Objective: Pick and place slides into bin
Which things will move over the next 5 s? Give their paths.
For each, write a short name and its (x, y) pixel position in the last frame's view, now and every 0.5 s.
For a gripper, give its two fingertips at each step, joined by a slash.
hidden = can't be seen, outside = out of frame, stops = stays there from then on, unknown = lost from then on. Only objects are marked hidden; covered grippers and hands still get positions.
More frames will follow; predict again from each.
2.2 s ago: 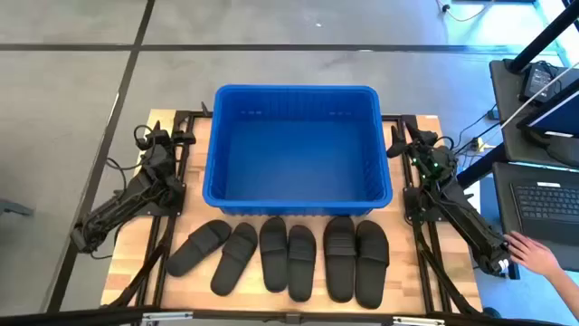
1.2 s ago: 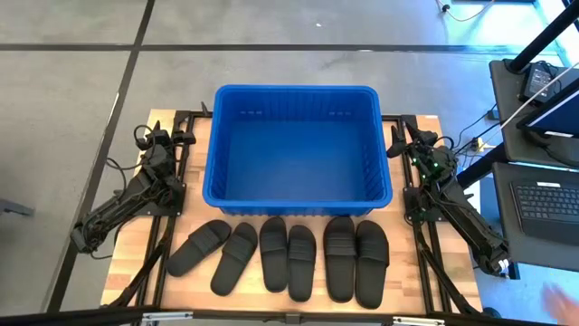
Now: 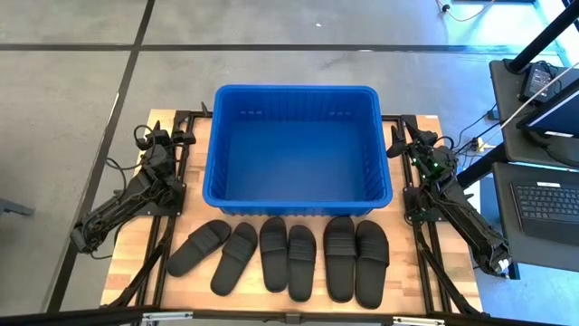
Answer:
robot's right gripper: (393, 125)/(405, 122) (393, 125)/(405, 122) (393, 125)/(405, 122) (393, 125)/(405, 122) (392, 126)/(406, 121) (406, 115)/(416, 112) (400, 117)/(410, 101) (352, 118)/(350, 97) (316, 186)/(307, 169) (348, 246)/(348, 228) (381, 270)/(385, 250)

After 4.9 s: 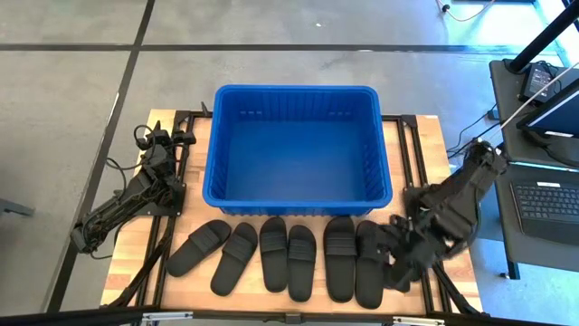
black slide sandal: (372, 264) (372, 264) (372, 264) (372, 264) (372, 264) (373, 270) (375, 281) (378, 291) (354, 212) (336, 133) (335, 120)
robot's right gripper: (376, 270)/(379, 251) (381, 268)/(383, 249) (374, 264)/(376, 248) (374, 259)/(376, 248) (376, 252)/(376, 252) (379, 254)/(379, 254) (383, 280)/(383, 280) (368, 280)/(368, 280) (347, 182)/(347, 182) (346, 98)/(347, 98) (340, 102)/(340, 102)

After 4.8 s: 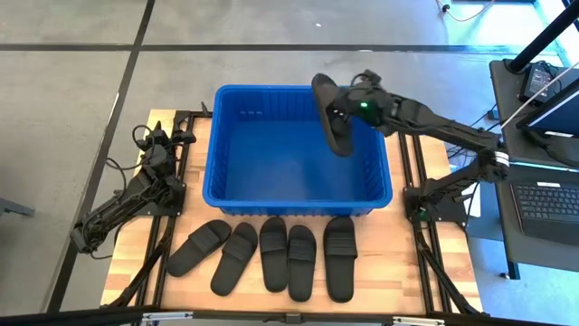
black slide sandal: (333, 115) (337, 127) (342, 140) (347, 145) (347, 149) stops
robot's right gripper: (340, 92)/(341, 92) (338, 108)/(338, 107) (346, 123)/(346, 123) (352, 131)/(352, 131) (350, 132)/(351, 129) (347, 139)/(351, 126) (346, 149)/(350, 134) (344, 148)/(348, 133) (311, 150)/(313, 134) (308, 190)/(306, 171) (336, 247)/(335, 225)

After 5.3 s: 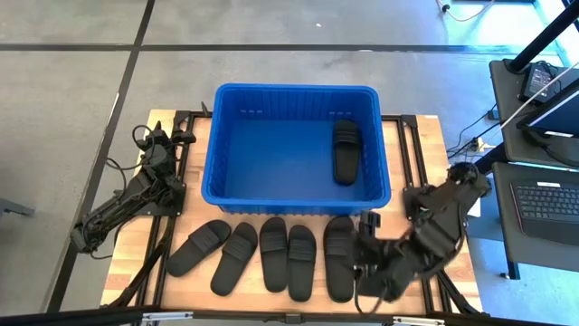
black slide sandal: (340, 259) (340, 259) (340, 259) (340, 259) (340, 259) (340, 259) (340, 259) (339, 259) (342, 271) (348, 300) (337, 243)
robot's right gripper: (341, 263)/(344, 239) (340, 268)/(343, 247) (338, 268)/(341, 249) (341, 270)/(344, 252) (343, 260)/(346, 244) (339, 248)/(342, 232) (336, 249)/(337, 234) (335, 243)/(336, 237) (342, 253)/(342, 252) (340, 292)/(340, 292) (322, 216)/(322, 216)

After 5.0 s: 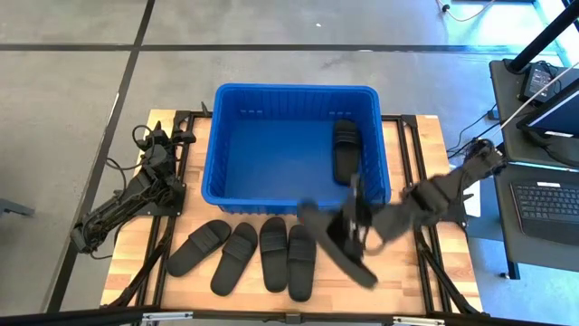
black slide sandal: (337, 243) (326, 192) (316, 141) (315, 135) (317, 139) (319, 143) (320, 145) stops
robot's right gripper: (322, 216)/(322, 216) (321, 116)/(321, 115) (314, 106)/(314, 106) (313, 116)/(313, 115) (315, 122)/(315, 122) (314, 124)/(314, 123) (316, 129)/(316, 129) (315, 132)/(315, 132) (316, 133)/(316, 131) (319, 137)/(319, 132) (319, 140)/(320, 127)

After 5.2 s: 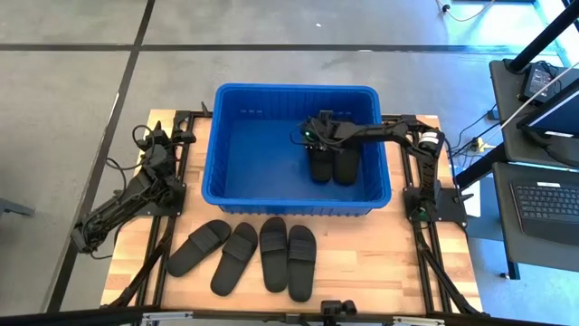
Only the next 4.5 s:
robot's right gripper: (318, 140)/(320, 124) (317, 142)/(318, 125) (311, 140)/(314, 123) (291, 144)/(294, 125) (281, 142)/(285, 125) (291, 149)/(294, 134) (299, 153)/(301, 138) (304, 155)/(306, 140) (297, 146)/(299, 131) (285, 122)/(290, 105)

